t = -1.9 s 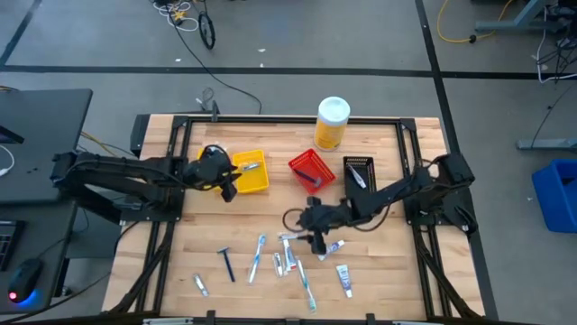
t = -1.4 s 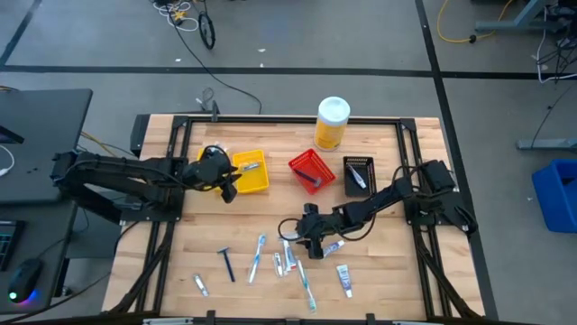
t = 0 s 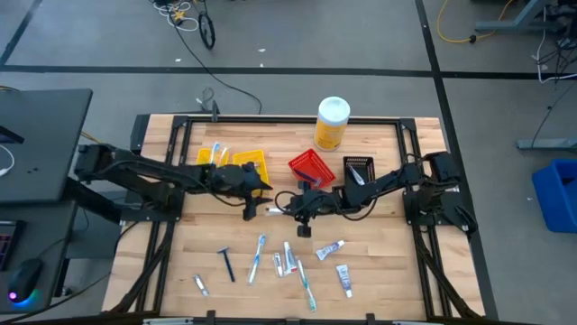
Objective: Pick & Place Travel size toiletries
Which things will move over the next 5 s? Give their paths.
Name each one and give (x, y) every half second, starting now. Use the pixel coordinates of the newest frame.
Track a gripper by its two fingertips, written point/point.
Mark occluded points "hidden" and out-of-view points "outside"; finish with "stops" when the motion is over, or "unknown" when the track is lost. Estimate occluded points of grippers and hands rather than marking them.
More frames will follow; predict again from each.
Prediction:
silver nail clipper: (276, 210) (276, 210) (273, 207) (272, 207) (270, 204) (265, 191) hidden hidden hidden hidden (252, 179)
robot's left gripper: (272, 190)/(273, 200) (275, 201)/(275, 213) (276, 203)/(276, 215) (276, 204)/(276, 214) (275, 207)/(275, 210) (264, 182)/(265, 185) (250, 172)/(252, 175) (254, 173)/(257, 176) (253, 170)/(257, 177) (256, 166)/(259, 174) (242, 177)/(246, 185)
robot's right gripper: (284, 213)/(284, 210) (284, 212)/(284, 208) (281, 210)/(281, 207) (280, 210)/(280, 207) (280, 212)/(281, 205) (289, 211)/(292, 196) (288, 210)/(291, 197) (288, 211)/(291, 197) (291, 214)/(295, 200) (312, 210)/(316, 198) (319, 220)/(322, 208)

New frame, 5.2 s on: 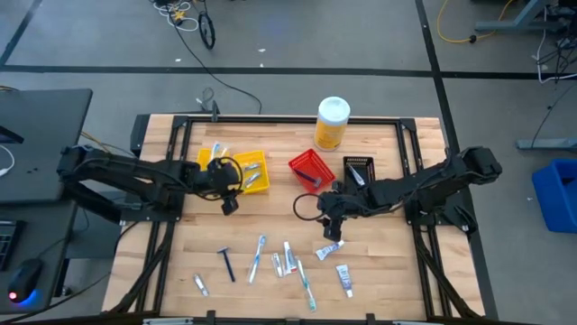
dark blue razor: (227, 264) (227, 264) hidden hidden hidden (247, 237) (256, 222) (264, 211) (265, 209) (266, 209) (278, 199)
robot's left gripper: (240, 183)/(243, 191) (240, 216)/(239, 225) (233, 256)/(229, 265) (232, 261)/(226, 269) (232, 261)/(231, 264) (240, 252)/(240, 254) (258, 218)/(258, 220) (267, 208)/(267, 211) stops
robot's right gripper: (318, 221)/(321, 208) (317, 220)/(319, 209) (313, 220)/(316, 208) (310, 220)/(312, 209) (300, 213)/(301, 201) (293, 219)/(293, 208) (277, 224)/(277, 211) (272, 216)/(272, 204) (272, 213)/(272, 206) stops

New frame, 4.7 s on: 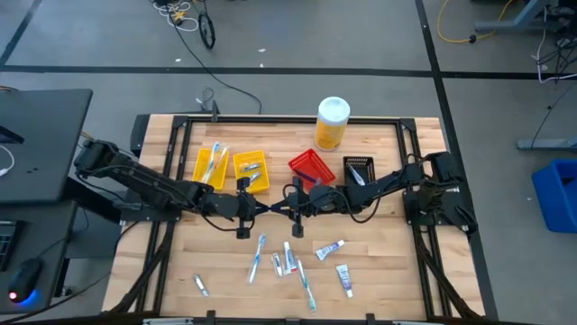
dark blue razor: (266, 209) (287, 192) (308, 175) stops
robot's right gripper: (272, 211)/(272, 208) (275, 210)/(275, 208) (309, 171)/(311, 170) (317, 170)/(319, 169) (312, 173)/(314, 171) (308, 178)/(314, 171) (304, 209)/(305, 197) (323, 249)/(320, 237) (332, 251)/(328, 238) (333, 251)/(331, 242) (328, 246)/(327, 241)

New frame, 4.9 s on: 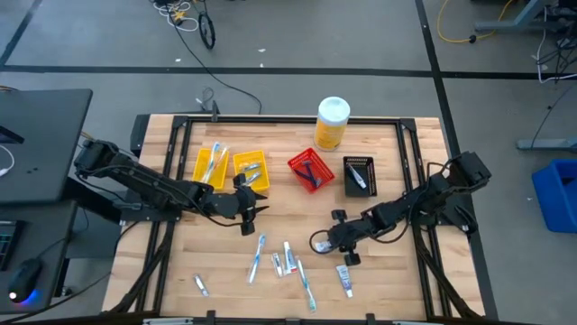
small toothpaste tube: (329, 245) (339, 216) (349, 187) (356, 171) (359, 173) stops
blue and white toothbrush: (257, 258) (257, 258) (257, 258) (257, 258) (257, 258) (257, 258) (257, 258) (257, 258) (257, 259) (255, 255) (249, 242)
robot's left gripper: (267, 198)/(269, 206) (267, 198)/(269, 206) (267, 198)/(269, 206) (267, 198)/(269, 206) (267, 198)/(269, 206) (267, 198)/(269, 206) (267, 203)/(269, 211) (261, 228)/(262, 236) (257, 239)/(260, 248) (259, 236)/(261, 245) (259, 241)/(260, 242)
robot's right gripper: (330, 247)/(329, 243) (324, 216)/(325, 210) (347, 168)/(351, 165) (358, 175)/(362, 172) (343, 177)/(351, 170) (319, 198)/(321, 189) (317, 227)/(316, 216) (316, 222)/(315, 213) stops

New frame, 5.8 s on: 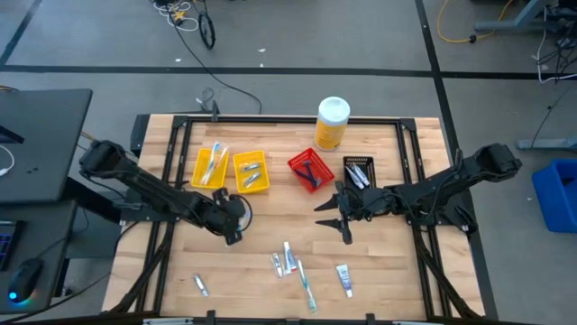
blue and white toothbrush: (239, 222) (222, 203) (211, 176) (209, 162) (213, 165) stops
robot's left gripper: (243, 216)/(243, 216) (229, 196)/(229, 196) (213, 162)/(213, 162) (211, 149)/(211, 149) (209, 161)/(210, 161) (209, 158)/(214, 162) (221, 155)/(227, 162) (236, 205)/(235, 214) (222, 250)/(216, 260) (207, 274)/(201, 284) (203, 278)/(197, 288)
robot's right gripper: (316, 222)/(315, 211) (316, 221)/(315, 212) (314, 204)/(316, 195) (314, 203)/(316, 194) (314, 203)/(316, 195) (314, 205)/(316, 193) (312, 211)/(314, 200) (296, 217)/(298, 205) stops

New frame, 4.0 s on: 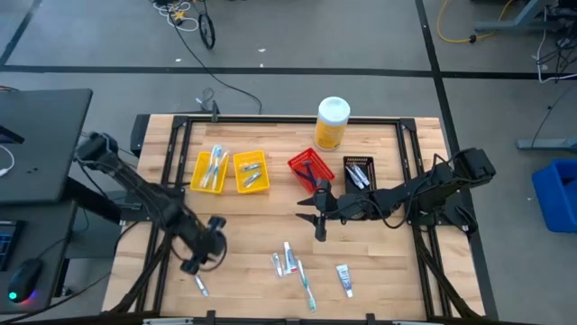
silver nail clipper: (201, 285) (201, 285) (201, 285) (213, 271) (234, 247) (254, 218) hidden hidden hidden hidden hidden
robot's left gripper: (222, 250)/(216, 260) (207, 274)/(201, 284) (203, 278)/(197, 288) (205, 277)/(202, 282) (227, 258)/(226, 262) (253, 216)/(254, 220) (257, 178)/(258, 182) (249, 167)/(251, 171) (248, 170)/(249, 173) stops

